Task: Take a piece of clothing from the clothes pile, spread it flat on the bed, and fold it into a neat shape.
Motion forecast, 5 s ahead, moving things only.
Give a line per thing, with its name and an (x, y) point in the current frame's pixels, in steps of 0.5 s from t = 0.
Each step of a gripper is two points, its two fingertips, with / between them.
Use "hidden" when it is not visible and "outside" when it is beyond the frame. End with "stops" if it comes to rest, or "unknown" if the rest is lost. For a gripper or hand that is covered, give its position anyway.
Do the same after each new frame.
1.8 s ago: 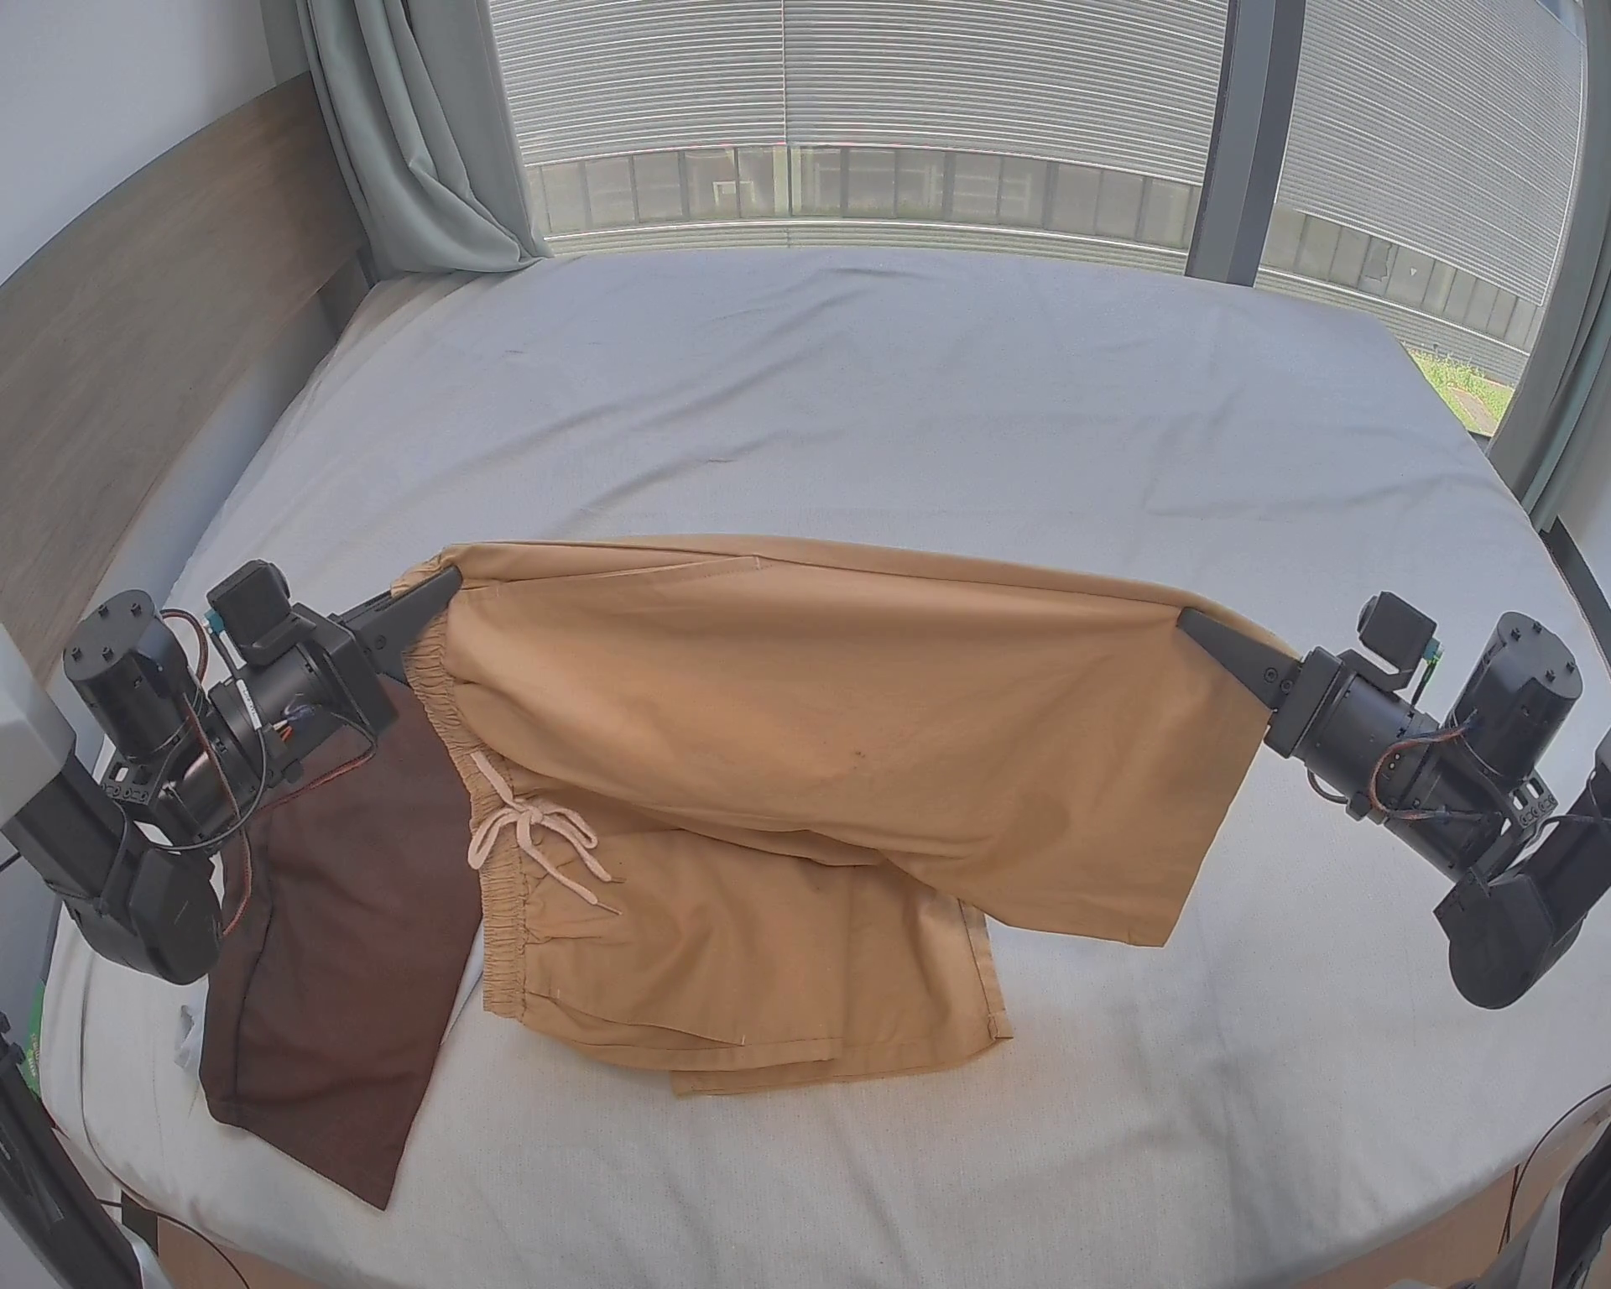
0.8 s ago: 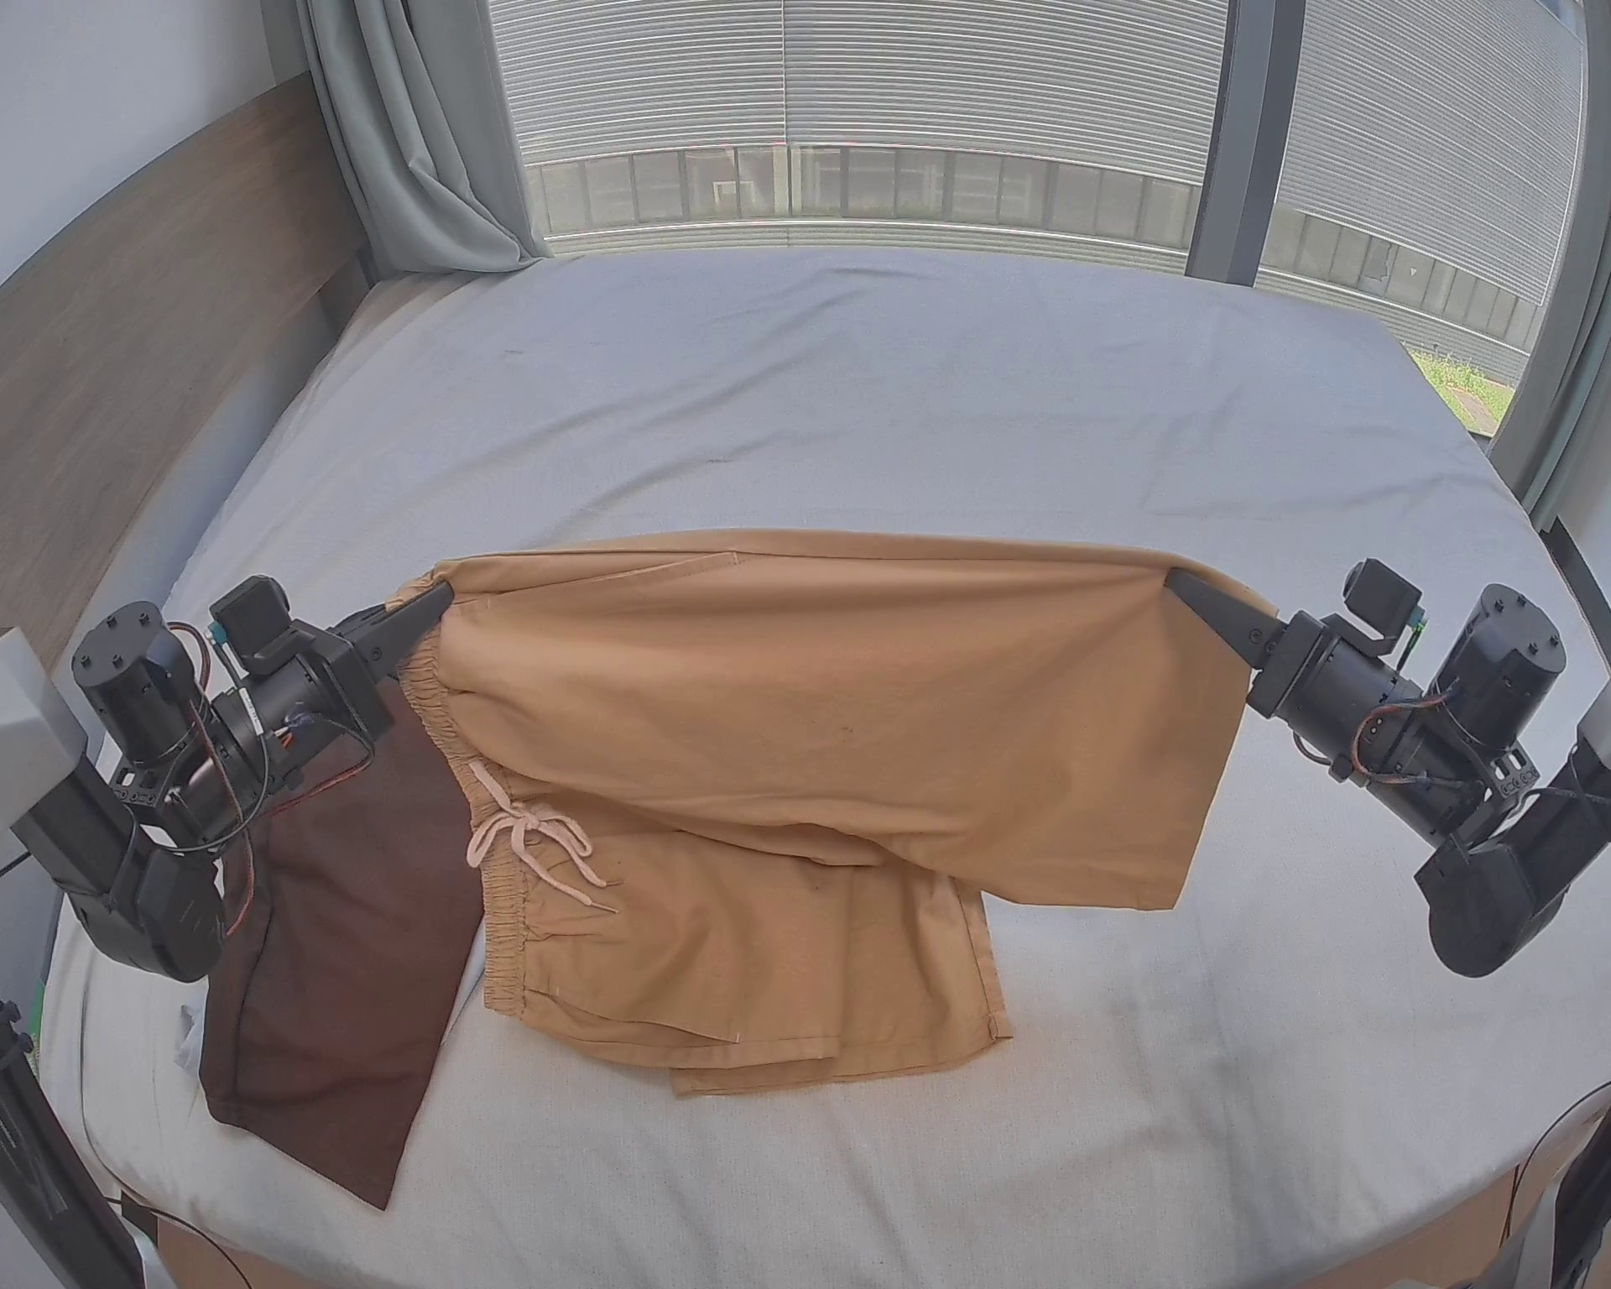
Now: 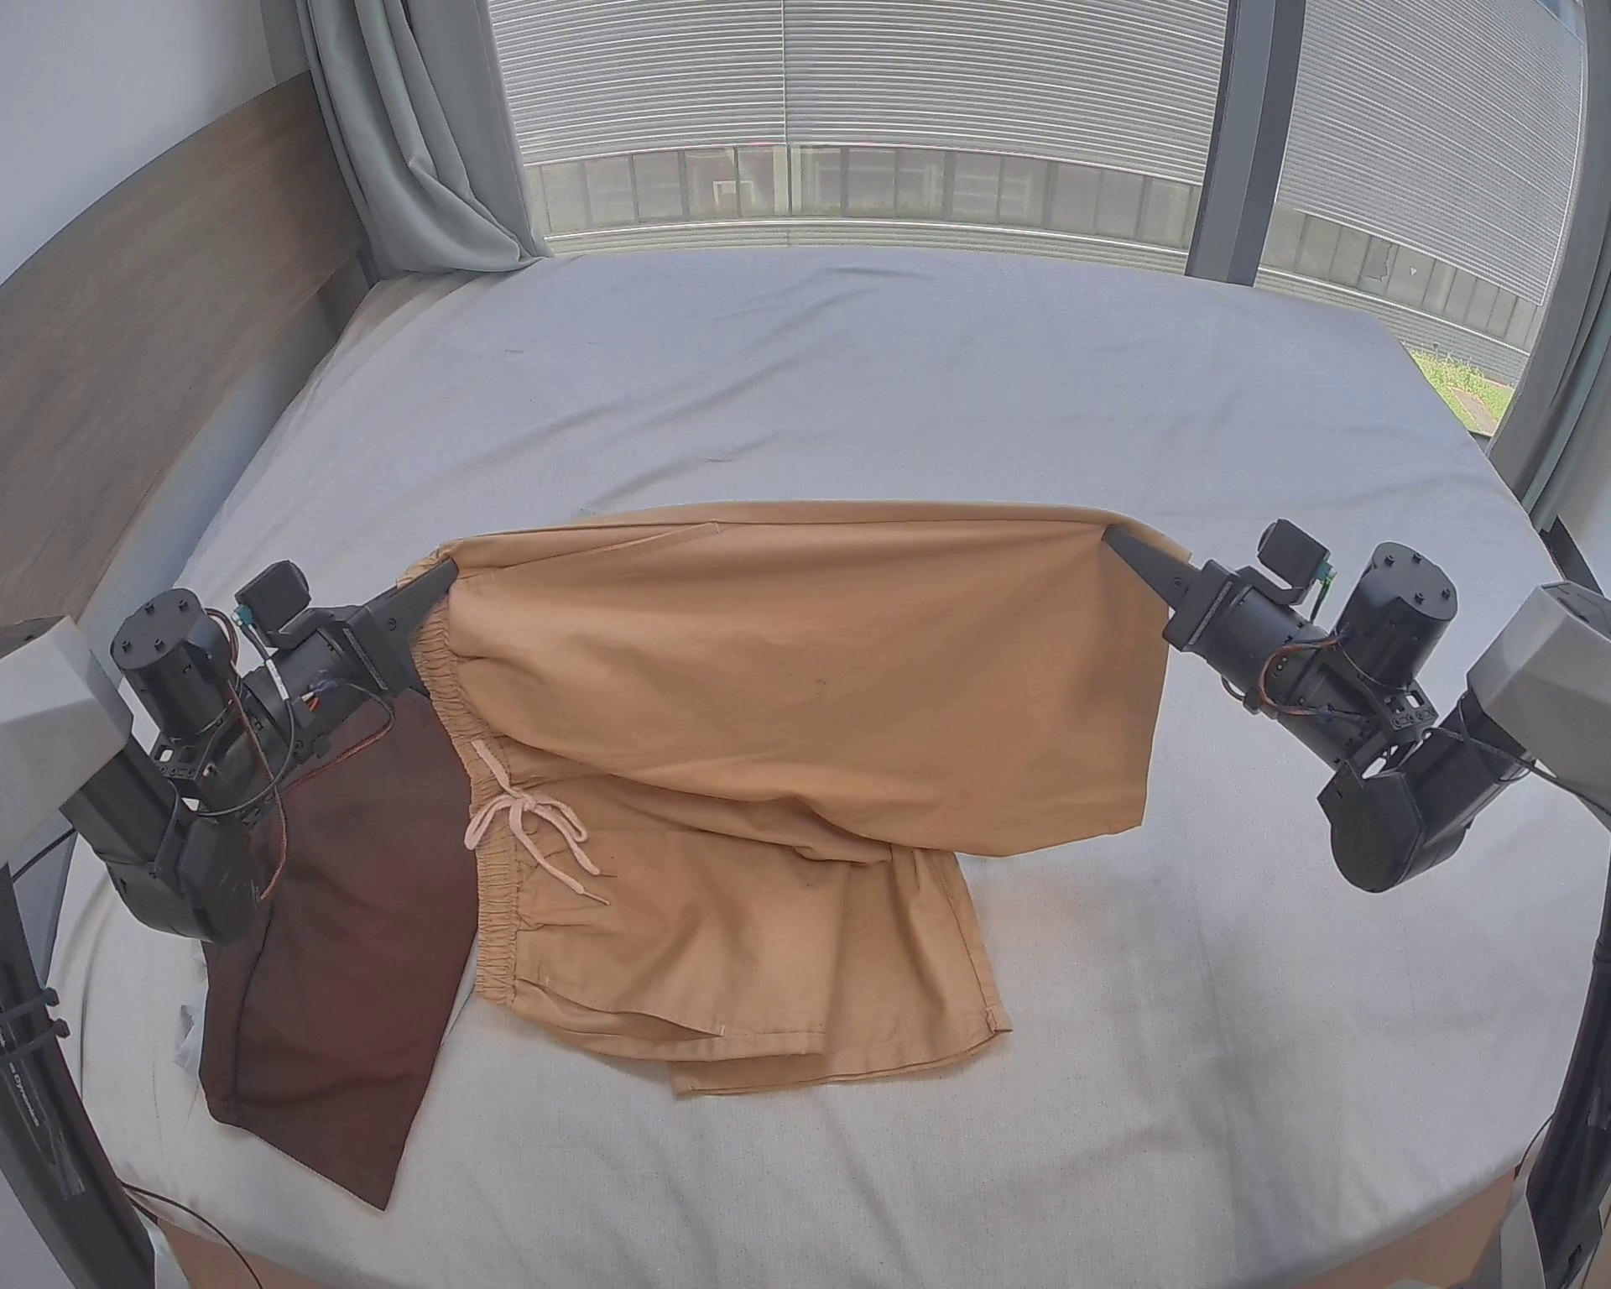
tan drawstring shorts: (763, 765) (763, 763) (763, 765) (757, 802) (756, 814) stops
robot's left gripper: (444, 572)/(448, 571) (463, 577)/(467, 576) (481, 580)/(485, 579) (477, 591)/(525, 572) (481, 639)/(536, 610) (451, 682)/(505, 650) (426, 685)/(459, 676) (414, 725)/(454, 772) (446, 813)/(489, 921) (468, 833)/(516, 950) (471, 838)/(520, 955)
robot's right gripper: (1115, 528)/(1118, 529) (1086, 507)/(1088, 508) (1060, 514)/(1063, 515) (1034, 508)/(1073, 523) (1028, 574)/(1086, 596) (1027, 658)/(1086, 671) (1044, 739)/(1097, 740) (1062, 779)/(1110, 768) (1046, 821)/(1098, 812) (1026, 872)/(1085, 857) (1001, 939)/(1063, 924)

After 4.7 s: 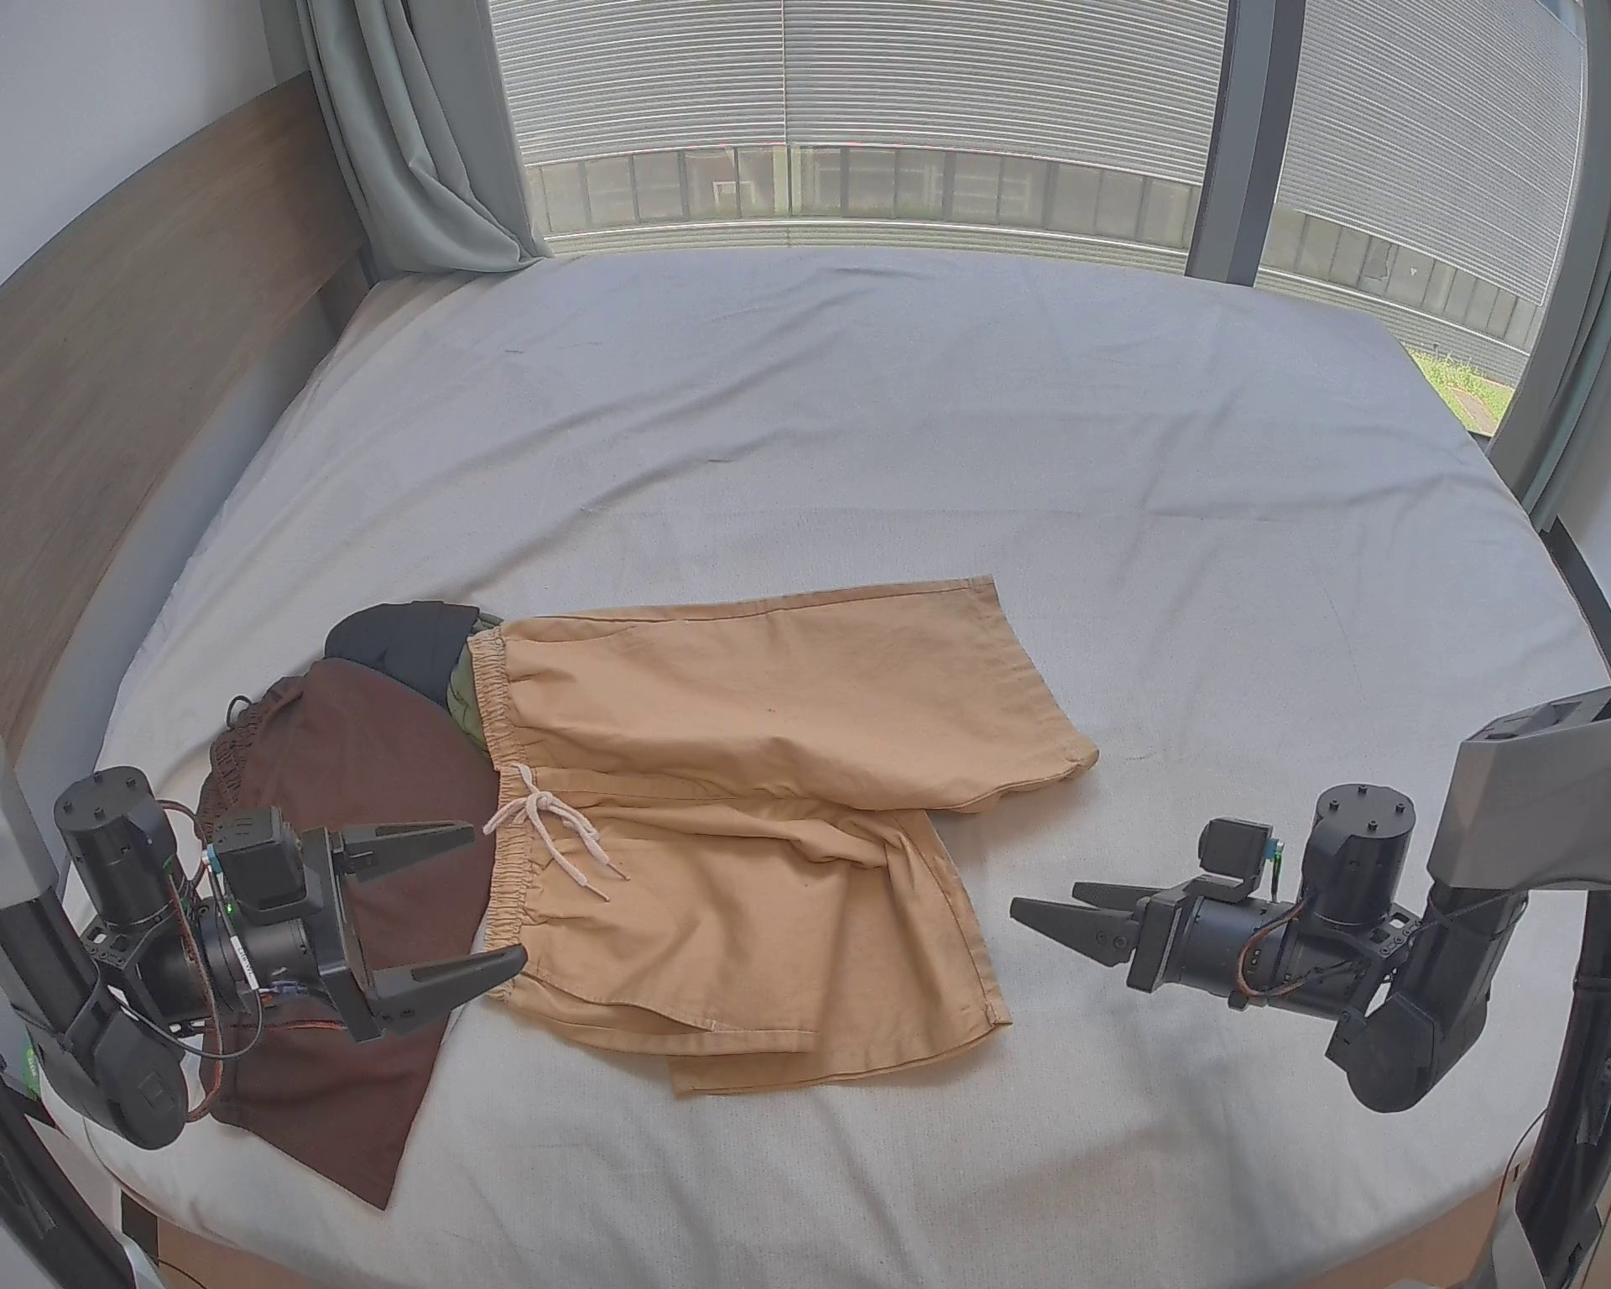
robot's right gripper: (1016, 901)/(1077, 885) (992, 960)/(1055, 948) (964, 991)/(1025, 991) (959, 1003)/(998, 1003) (1022, 969)/(1025, 969) (1078, 881)/(1081, 881) (1075, 813)/(1079, 813) (1072, 793)/(1076, 793) (1040, 832)/(1111, 821) (1034, 954)/(1101, 929) (1007, 991)/(1073, 970)

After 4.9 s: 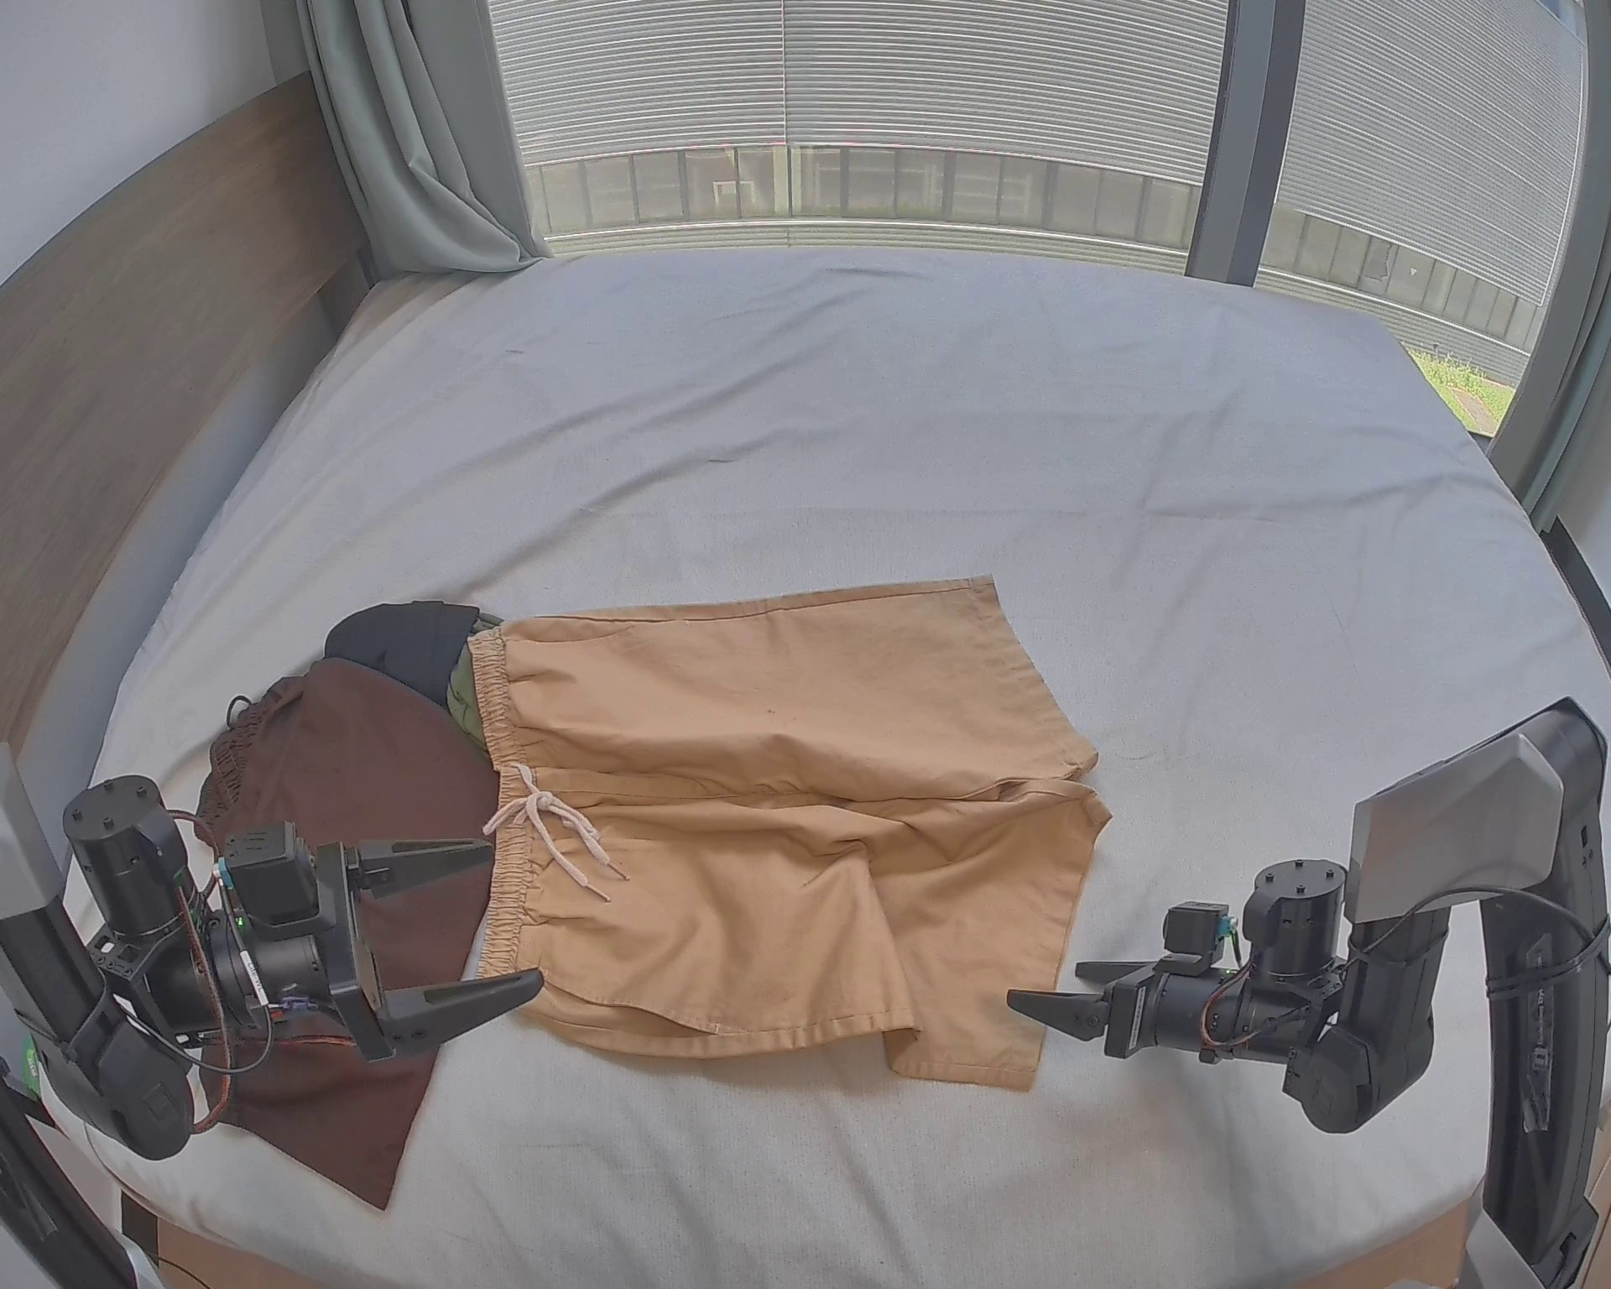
robot's left gripper: (489, 855)/(535, 977) (489, 852)/(535, 975) (489, 854)/(535, 976) (486, 854)/(532, 975) (486, 858)/(532, 974) (469, 868)/(516, 968) (464, 908)/(509, 982) (457, 932)/(499, 982) (455, 956)/(497, 995) (465, 975)/(509, 1004) (483, 975)/(525, 984)
robot's right gripper: (1012, 992)/(1079, 967) (990, 971)/(1050, 961) (1048, 954)/(1052, 954) (1082, 932)/(1086, 932) (1090, 916)/(1093, 916) (1064, 908)/(1131, 897) (1074, 855)/(1143, 845) stops

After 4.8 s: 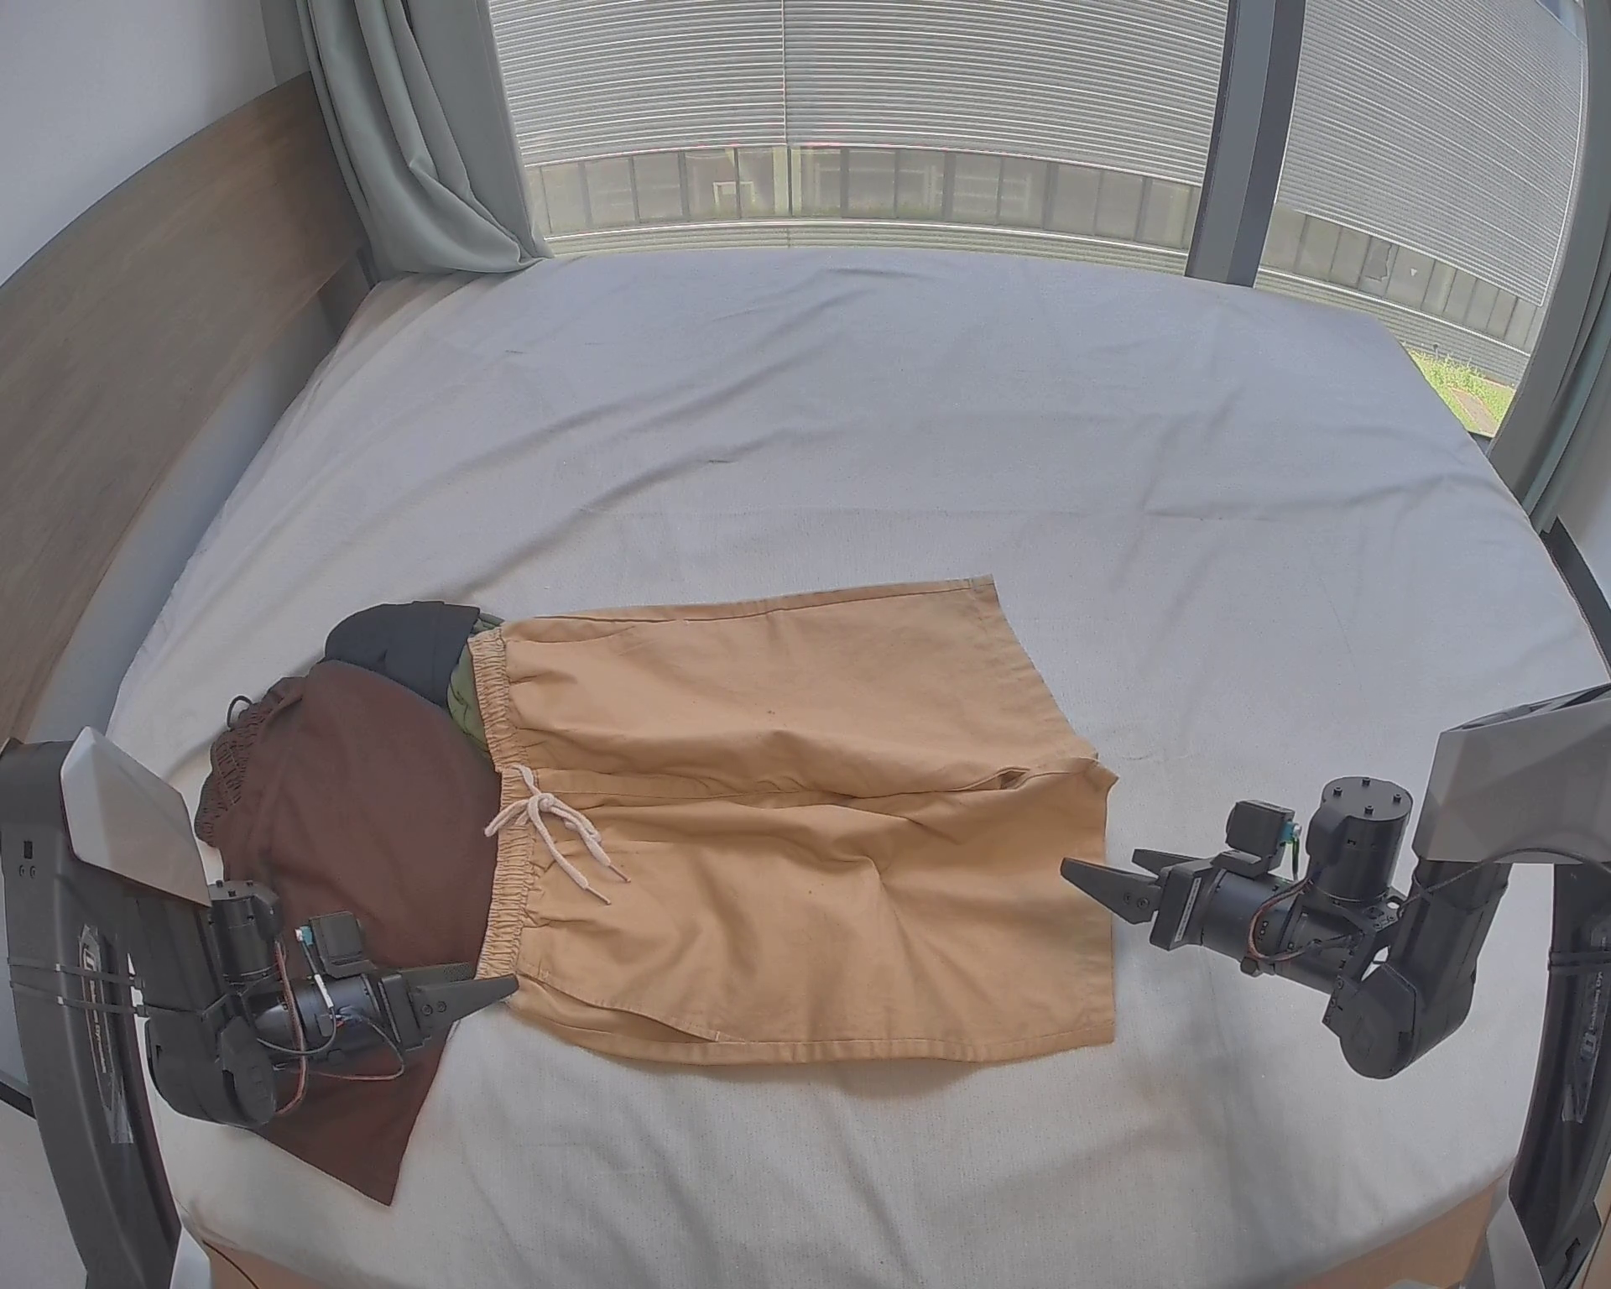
robot's left gripper: (473, 974)/(515, 987) (494, 978)/(536, 987) (500, 966)/(538, 966) (501, 965)/(535, 966) (518, 972)/(521, 972) (519, 973)/(522, 973) (518, 973)/(522, 974) (518, 973)/(521, 973) (518, 975)/(522, 975) (515, 994)/(519, 994) (503, 1038)/(506, 1040)
robot's right gripper: (1067, 861)/(1137, 850) (1066, 863)/(1135, 853) (1066, 864)/(1136, 854) (1067, 863)/(1137, 853) (1067, 871)/(1137, 860) (1065, 968)/(1136, 940) (1058, 1027)/(1127, 997) (1031, 1048)/(1097, 1019) (1064, 1022)/(1068, 1020) (1074, 1023)/(1078, 1021) (1100, 1066)/(1104, 1063)

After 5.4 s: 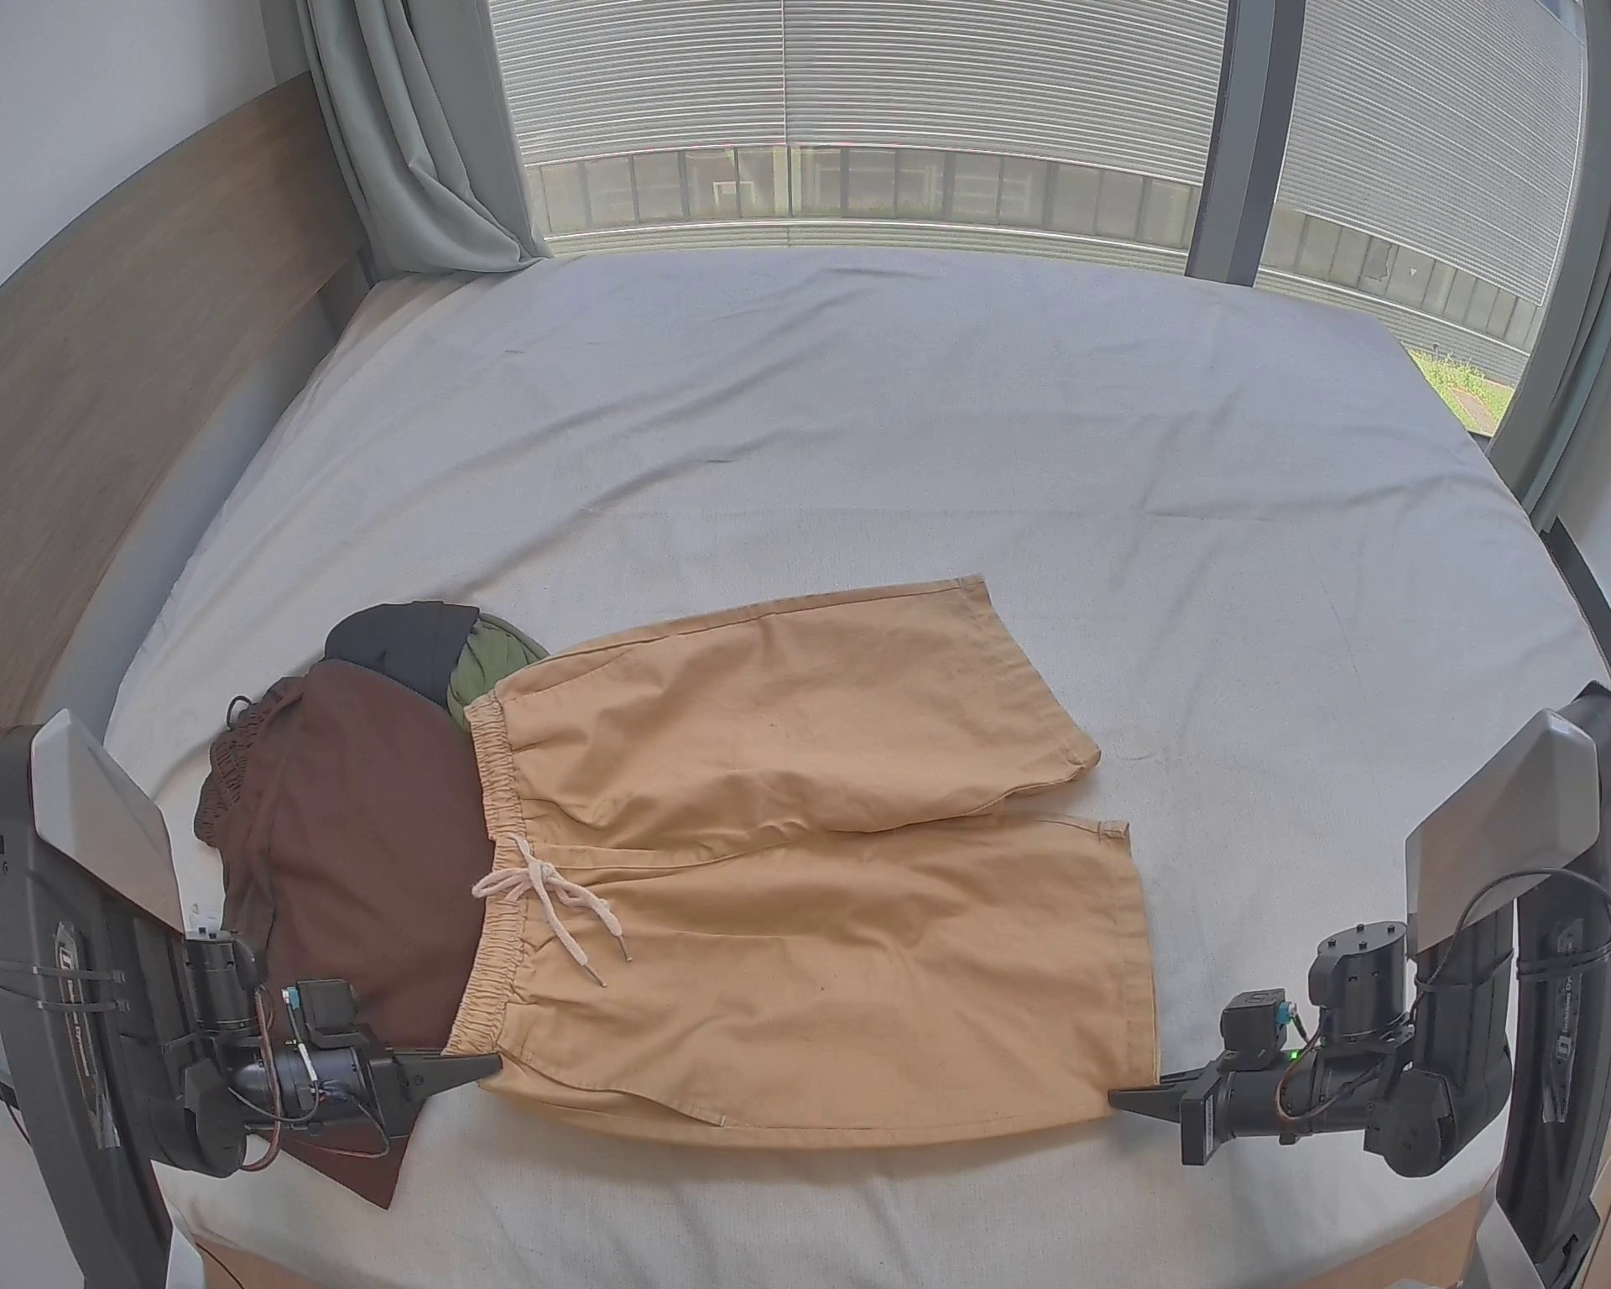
tan drawstring shorts: (801, 879) (803, 896) (803, 901) (803, 902) (802, 889) (800, 868) (798, 854) (796, 843) (789, 819) (787, 789) (796, 771)
robot's left gripper: (495, 1062)/(498, 1065) (492, 1098)/(495, 1101) (479, 1103)/(482, 1108) (485, 1106)/(487, 1111) (492, 1048)/(493, 1051) (475, 960)/(476, 963) (472, 942)/(473, 946) (470, 939)/(472, 942) (467, 925)/(469, 927) (463, 910)/(465, 912) (454, 885)/(456, 887)
robot's right gripper: (1112, 1093)/(1116, 1090) (1119, 1110)/(1122, 1106) (1119, 1112)/(1122, 1108) (1117, 1108)/(1120, 1104) (1125, 1020)/(1129, 1015) (1146, 961)/(1149, 956) (1166, 937)/(1169, 933) (1172, 914)/(1174, 910) (1158, 823)/(1161, 819) (1121, 725)/(1124, 723) (1098, 649)/(1100, 648)

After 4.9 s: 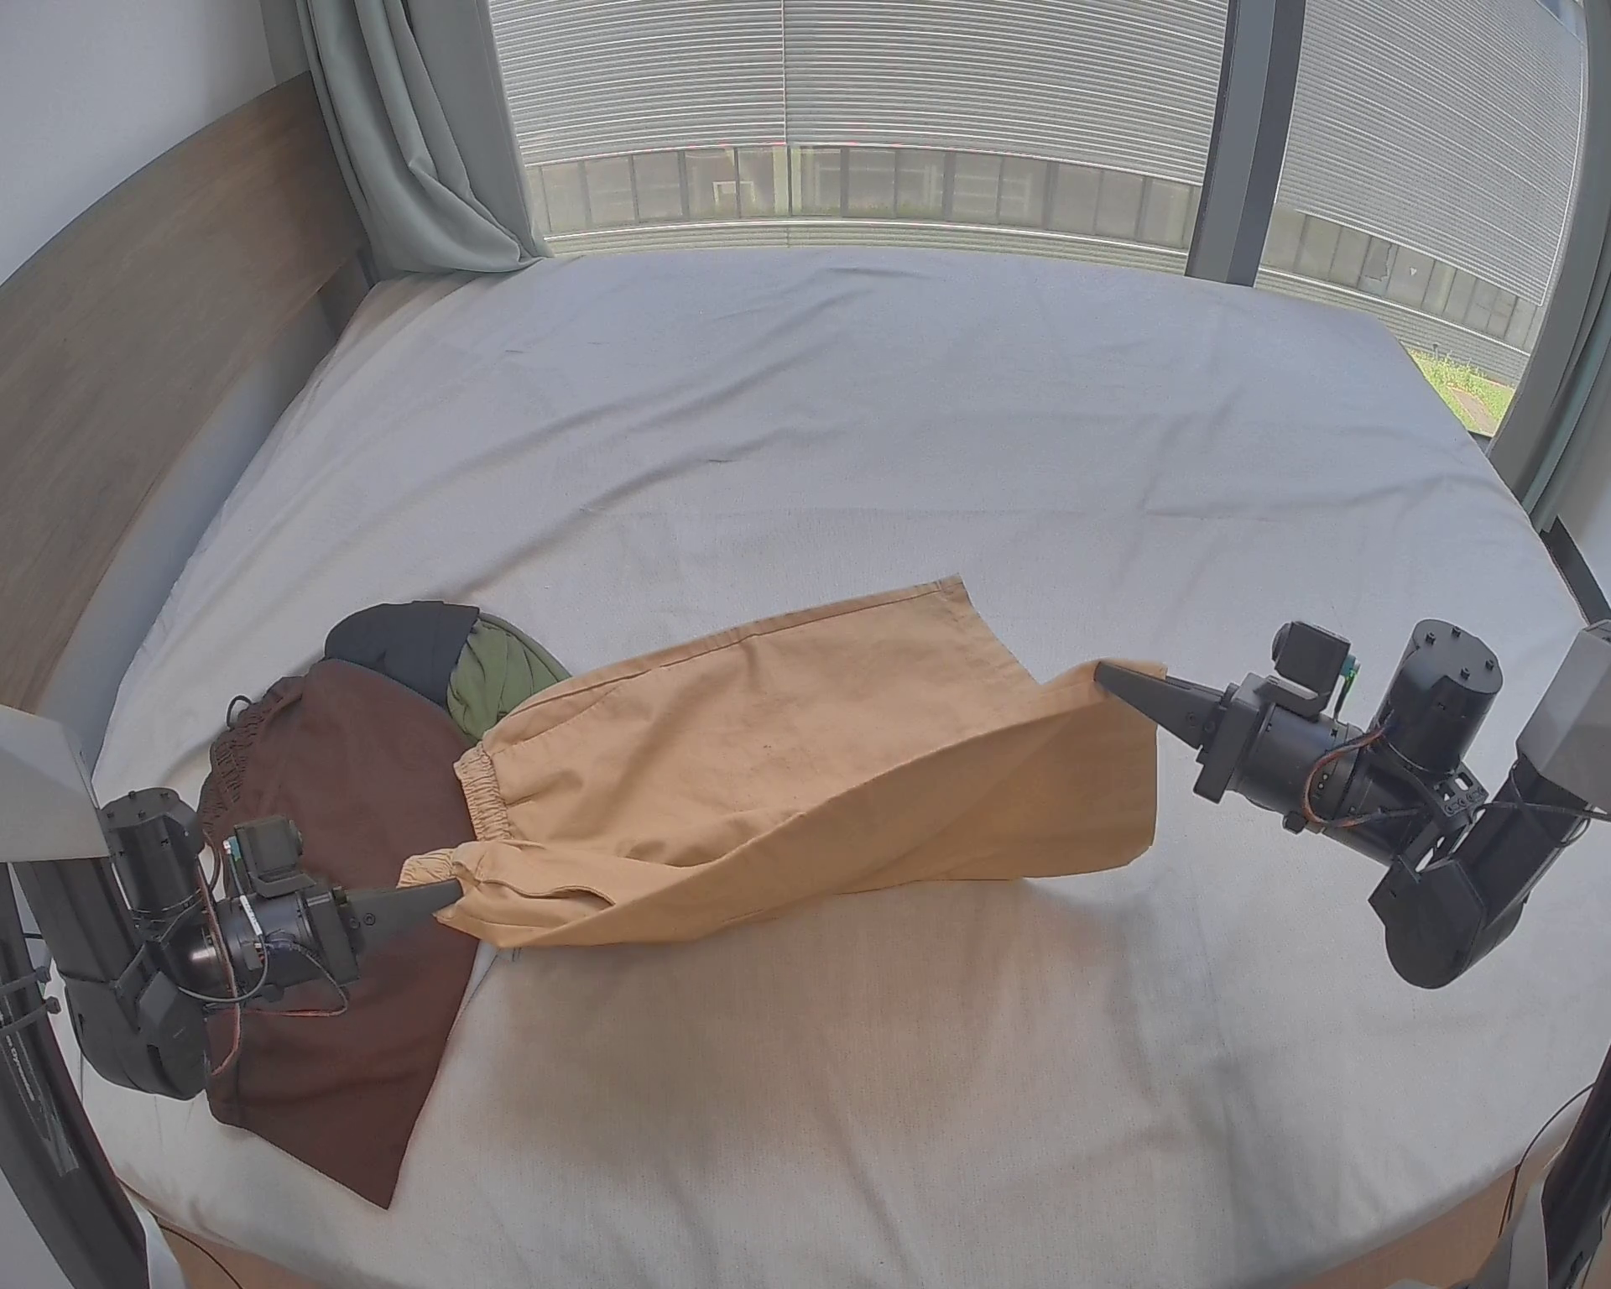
robot's left gripper: (455, 889)/(457, 891) (447, 865)/(449, 866) (441, 833)/(443, 832) (439, 796)/(442, 794) (463, 799)/(466, 797) (466, 787)/(469, 785) (468, 788)/(472, 786) (439, 780)/(481, 748) (444, 768)/(487, 736) (470, 769)/(516, 740) (481, 769)/(536, 759)
robot's right gripper: (1101, 666)/(1104, 665) (1078, 614)/(1081, 613) (1052, 548)/(1055, 549) (1018, 534)/(1021, 535) (996, 551)/(1000, 552) (983, 552)/(987, 553) (976, 561)/(983, 563) (941, 565)/(1007, 579) (935, 609)/(1004, 620) (963, 668)/(1028, 678) (969, 735)/(1033, 739)

